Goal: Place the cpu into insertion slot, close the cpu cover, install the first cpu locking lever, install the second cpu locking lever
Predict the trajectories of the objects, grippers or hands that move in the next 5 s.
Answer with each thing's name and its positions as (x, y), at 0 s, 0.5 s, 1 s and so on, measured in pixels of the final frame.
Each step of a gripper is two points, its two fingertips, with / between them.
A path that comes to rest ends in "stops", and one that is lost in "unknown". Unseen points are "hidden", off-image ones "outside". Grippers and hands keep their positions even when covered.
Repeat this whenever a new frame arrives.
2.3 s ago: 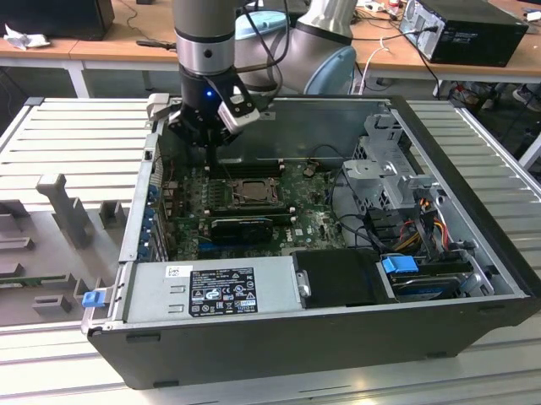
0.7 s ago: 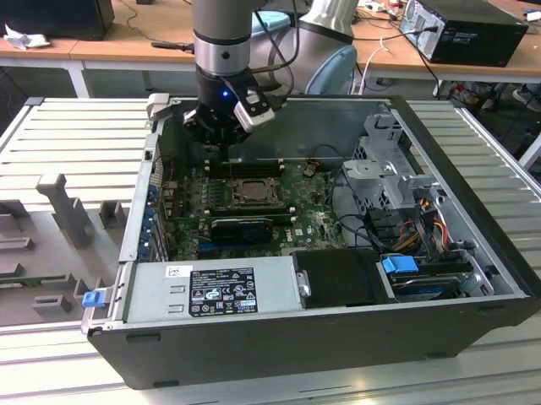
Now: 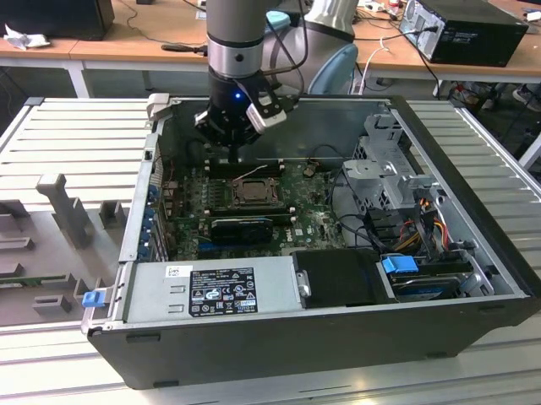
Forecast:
gripper: (233, 163)/(233, 163) (241, 162)/(240, 162) (242, 163)/(242, 163) (249, 166)/(249, 166) (255, 167)/(255, 167) (258, 169)/(258, 169) (259, 170)/(259, 170) stops

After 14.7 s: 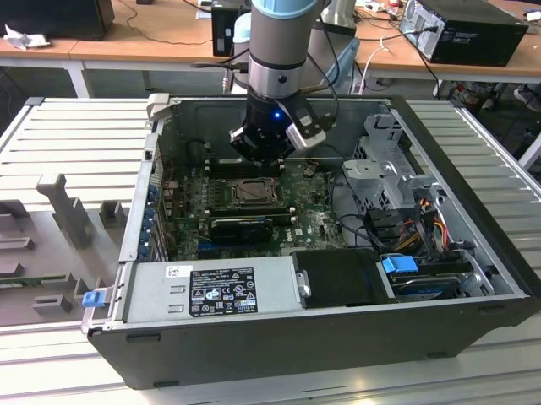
gripper: (264, 175)/(264, 175) (264, 173)/(264, 173) (265, 177)/(265, 177) (266, 180)/(265, 180) (266, 184)/(266, 184) (267, 190)/(267, 190) (266, 191)/(266, 191) (266, 194)/(266, 194) (257, 200)/(257, 200) (242, 199)/(242, 199) (241, 203)/(241, 203)

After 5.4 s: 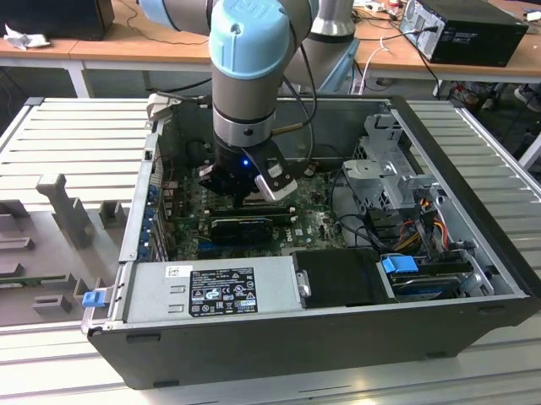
gripper: (238, 207)/(238, 207) (236, 206)/(235, 206) (233, 206)/(233, 206) (233, 205)/(232, 205) (232, 205)/(231, 205) (232, 201)/(231, 201) (232, 190)/(231, 191) (240, 186)/(240, 186) (252, 186)/(251, 186) (254, 191)/(254, 191) (251, 196)/(251, 196)

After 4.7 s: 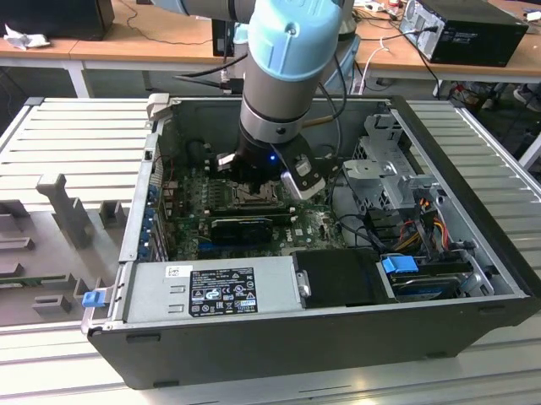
gripper: (254, 193)/(253, 193) (248, 199)/(248, 199) (239, 203)/(239, 203) (237, 206)/(237, 206) (233, 209)/(233, 209) (233, 209)/(233, 209) (233, 208)/(233, 208) (232, 207)/(232, 207) (230, 206)/(230, 206) (229, 203)/(229, 204) (229, 200)/(229, 200)

